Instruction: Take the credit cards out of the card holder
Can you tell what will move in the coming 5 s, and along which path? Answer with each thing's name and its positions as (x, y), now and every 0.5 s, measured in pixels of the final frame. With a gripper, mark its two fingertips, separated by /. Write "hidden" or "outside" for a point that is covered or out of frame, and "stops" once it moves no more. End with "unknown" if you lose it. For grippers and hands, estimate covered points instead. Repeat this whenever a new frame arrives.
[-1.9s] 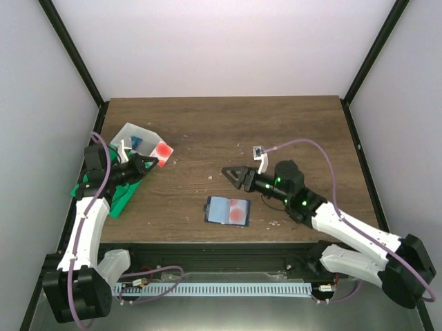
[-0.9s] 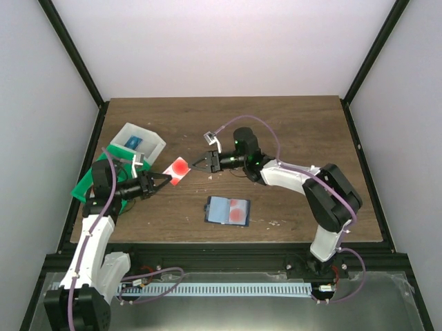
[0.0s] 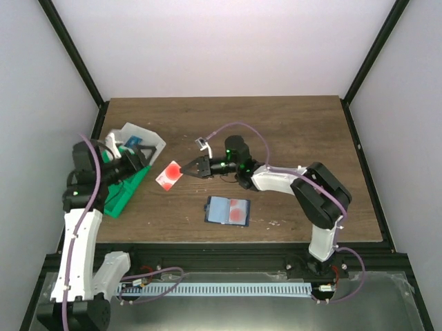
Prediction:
white card with red circles: (169, 175) (118, 177) (125, 179) (151, 145) (154, 148) (143, 146) (112, 157) (98, 181) (97, 190) stops
robot's left gripper: (141, 156)/(154, 148) (112, 136)/(129, 127) (124, 143)/(137, 134) (141, 158)/(145, 146) (141, 155)/(145, 143) (143, 149)/(143, 149) (105, 152)/(105, 152) (89, 181)/(89, 181) stops
robot's right gripper: (180, 171)/(180, 171) (128, 170)/(128, 170) (135, 173)/(135, 173) (164, 141)/(164, 141) (166, 144)/(166, 144) (167, 146)/(168, 149) (185, 171)/(192, 176) (191, 180)/(202, 182) (194, 181)/(205, 183) stops

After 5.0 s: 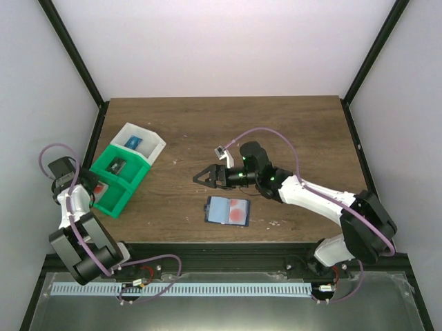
robot's left gripper: (88, 182)/(88, 182) (83, 190)/(87, 184) (73, 175)/(76, 169) (93, 183)/(93, 183) (91, 186)/(91, 186) (88, 170)/(99, 155) (147, 164)/(154, 159) (196, 186)/(196, 186) (215, 205)/(215, 205) (215, 208)/(215, 208) (214, 209)/(214, 209)
robot's right gripper: (194, 179)/(206, 180) (194, 178)/(206, 180) (196, 180)/(208, 182) (196, 179)/(208, 181) (196, 178)/(209, 180) (206, 185)/(224, 186) (221, 193)/(239, 194) (237, 207)/(244, 207) (239, 212)/(247, 213) (239, 212)/(247, 213) (237, 208)/(243, 209)

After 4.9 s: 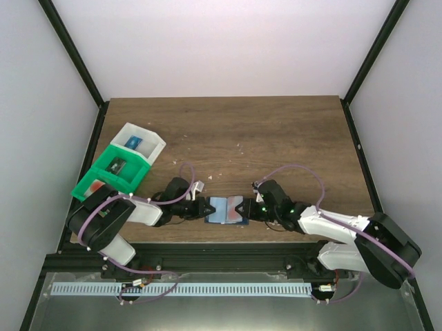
robot's left gripper: (214, 209)/(214, 209) (214, 209)/(214, 209) (214, 210)/(214, 210) (214, 210)/(214, 210) (209, 212)/(210, 212) (197, 199)/(202, 197) (205, 202)/(209, 200) (220, 204)/(224, 202) (223, 207)/(227, 206) stops
robot's right gripper: (237, 208)/(243, 209) (236, 207)/(246, 209) (234, 208)/(244, 210) (229, 209)/(238, 211) (216, 204)/(225, 206) (209, 205)/(217, 207) (230, 202)/(230, 202) (243, 206)/(243, 206) (245, 210)/(245, 210) stops

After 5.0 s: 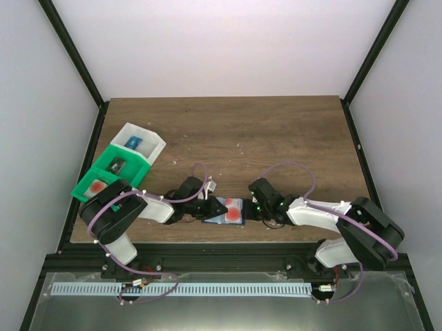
white card with red circles: (233, 210) (234, 210) (235, 210) (235, 210) (234, 209) (233, 209) (231, 209) (228, 208) (224, 206) (218, 204) (215, 198)
robot's left gripper: (226, 209)/(228, 209) (228, 208)/(228, 208) (228, 208)/(228, 208) (228, 209)/(228, 209) (228, 208)/(228, 208) (227, 208)/(227, 208) (227, 209)/(227, 209) (225, 209)/(225, 209) (220, 206)/(220, 206) (211, 205)/(211, 205) (208, 201)/(208, 201)
robot's right gripper: (244, 211)/(244, 211) (244, 211)/(244, 211) (245, 210)/(245, 210) (243, 211)/(243, 211) (242, 210)/(242, 210) (241, 209)/(241, 209) (241, 209)/(241, 209) (242, 209)/(242, 209) (242, 210)/(242, 210) (243, 212)/(243, 212) (229, 205)/(236, 205)

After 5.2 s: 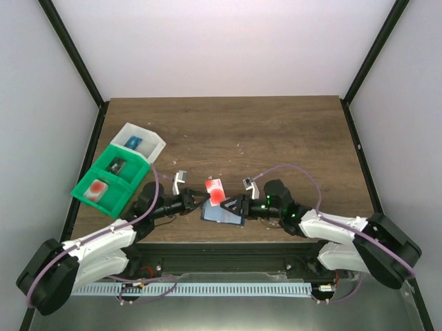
white card with red circles: (215, 192) (215, 194) (218, 214) (218, 222) (218, 219) (215, 201) (172, 162) (119, 151) hidden hidden (97, 188)
robot's left gripper: (209, 194)/(209, 194) (208, 198)/(209, 197) (204, 199)/(208, 200) (208, 214)/(209, 215) (210, 215)/(210, 215) (205, 194)/(205, 194) (170, 159)/(170, 159) (104, 151)/(104, 151) (89, 165)/(89, 165) (88, 177)/(88, 177) (84, 181)/(84, 181)
robot's right gripper: (222, 204)/(229, 206) (219, 203)/(219, 203) (224, 222)/(224, 222) (226, 230)/(226, 230) (226, 230)/(226, 230) (224, 224)/(228, 216) (226, 214)/(234, 205) (228, 214)/(236, 206) (229, 218)/(238, 209) stops

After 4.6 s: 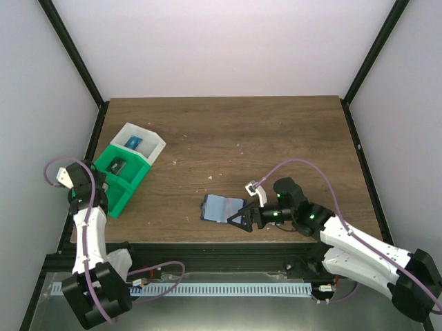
robot's left gripper: (87, 177)/(87, 177) (84, 182)/(84, 182) (86, 181)/(86, 181) (89, 182)/(89, 182) (87, 185)/(87, 185) (86, 186)/(86, 185) (81, 190)/(86, 181) (81, 183)/(92, 165) (120, 167)/(133, 154) (174, 174)/(181, 171) (204, 196)/(208, 195)
robot's right gripper: (228, 220)/(239, 211) (228, 219)/(239, 211) (228, 218)/(239, 210) (228, 218)/(238, 209) (227, 218)/(238, 210) (227, 218)/(238, 210) (227, 218)/(238, 209) (227, 216)/(240, 209) (231, 211)/(250, 211) (233, 204)/(252, 206) (237, 205)/(245, 206)

